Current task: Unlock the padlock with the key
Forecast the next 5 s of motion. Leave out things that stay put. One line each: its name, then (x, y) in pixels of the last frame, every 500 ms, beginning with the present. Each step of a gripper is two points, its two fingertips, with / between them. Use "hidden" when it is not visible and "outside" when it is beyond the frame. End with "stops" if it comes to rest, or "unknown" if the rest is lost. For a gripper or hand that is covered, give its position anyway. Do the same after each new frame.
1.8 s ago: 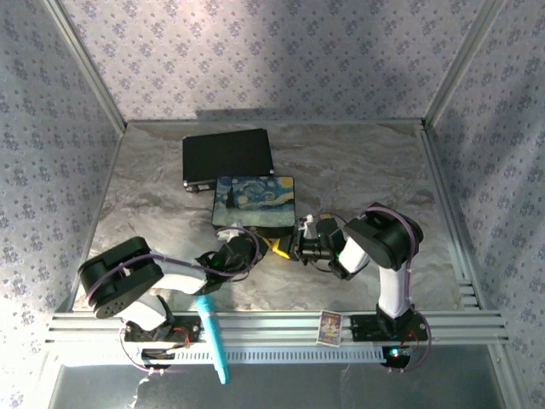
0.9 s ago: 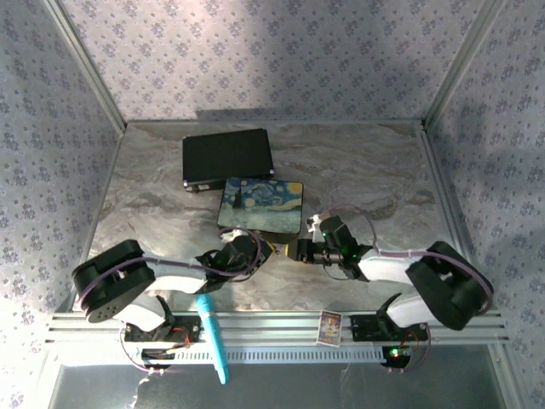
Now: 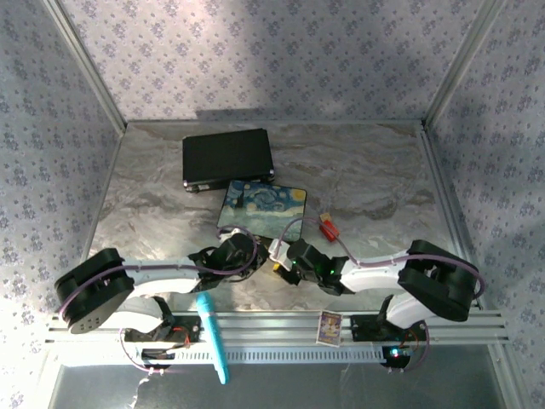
Starry Night painted box: (262, 213) (262, 212) (258, 213) (254, 214) (252, 214) (245, 213) (244, 210) stops
robot's left gripper: (267, 255)/(268, 254) (267, 255)/(268, 254) (266, 256)/(267, 255) (256, 256)/(257, 256) (254, 256)/(255, 255) (245, 256)/(246, 255) (246, 250)/(247, 250) (243, 250)/(250, 248) (240, 251)/(252, 249) (246, 251)/(248, 251) (242, 250)/(244, 250)
robot's right gripper: (276, 265)/(281, 256) (274, 260)/(274, 260) (273, 263)/(274, 262) (273, 263)/(287, 248) (284, 217)/(304, 215) (279, 212)/(292, 212) (278, 209)/(290, 209) stops

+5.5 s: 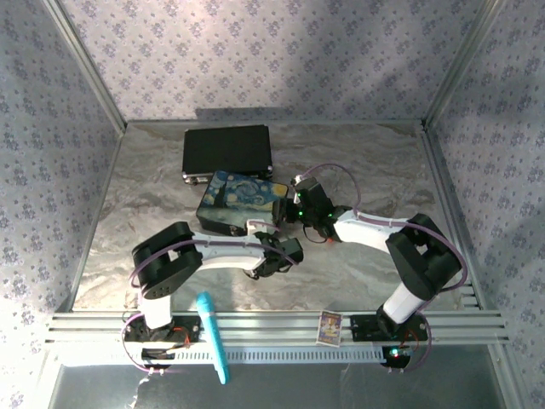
Starry Night painted box: (242, 208) (240, 207) (239, 207) (240, 207) (241, 208) (240, 208) (240, 208) (242, 208) (251, 210) (261, 210) (265, 207)
brass padlock: (238, 242) (234, 243) (234, 243) (233, 246) (234, 252) hidden hidden hidden hidden (266, 248) (270, 246)
robot's left gripper: (244, 249)/(248, 249) (235, 254)/(239, 254) (229, 259)/(239, 262) (225, 248)/(256, 251) (197, 244)/(224, 233) (186, 250)/(210, 233) (186, 255)/(209, 238) (186, 257)/(210, 240) (195, 242)/(224, 239) (238, 223)/(256, 241) (251, 219)/(258, 232)
robot's right gripper: (276, 209)/(288, 210) (274, 210)/(285, 210) (274, 208)/(286, 209) (275, 209)/(301, 208) (270, 221)/(298, 213) (234, 260)/(258, 252) (225, 255)/(244, 250) (234, 256)/(244, 254) (260, 263)/(267, 261) (269, 261)/(275, 262) (267, 257)/(272, 259)

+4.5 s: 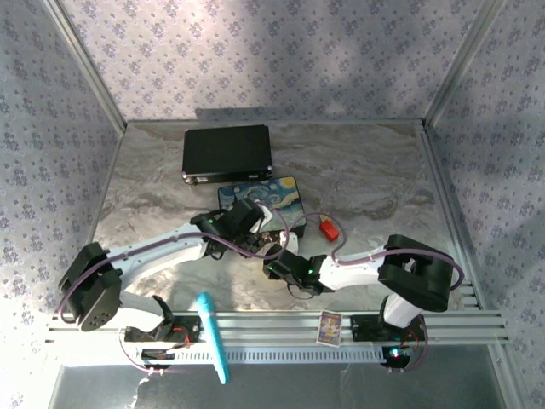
Starry Night painted box: (261, 210) (265, 207) (268, 204) (269, 200) (269, 197) (271, 195) (266, 196) (260, 197) (255, 199) (250, 201) (241, 204)
brass padlock: (266, 248) (270, 246) (273, 243) hidden hidden hidden hidden hidden hidden hidden (313, 257)
robot's left gripper: (239, 223)/(256, 241) (251, 219)/(258, 232) (254, 217)/(260, 229) (256, 213)/(262, 225) (258, 212)/(264, 224) (262, 212)/(268, 223) (261, 211)/(268, 222) (250, 212)/(259, 225) (241, 213)/(252, 227) (235, 213)/(251, 232) (213, 216)/(235, 235)
robot's right gripper: (269, 261)/(275, 262) (267, 257)/(272, 259) (265, 250)/(270, 252) (263, 240)/(266, 243) (268, 237)/(270, 240) (285, 226)/(288, 229) (288, 227)/(291, 230) (284, 242)/(289, 244) (293, 253)/(298, 254) (309, 262)/(319, 261) (308, 268)/(324, 266)

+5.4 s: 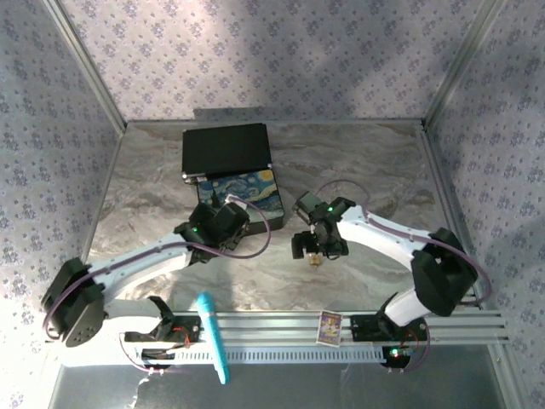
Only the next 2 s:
robot's left gripper: (206, 210)/(233, 227) (165, 205)/(199, 204) (137, 209)/(168, 202) (150, 203)/(178, 198) (155, 200)/(184, 197)
robot's right gripper: (301, 255)/(332, 253) (342, 210)/(373, 215) (377, 208)/(407, 215) (370, 197)/(399, 201) (365, 197)/(394, 199)

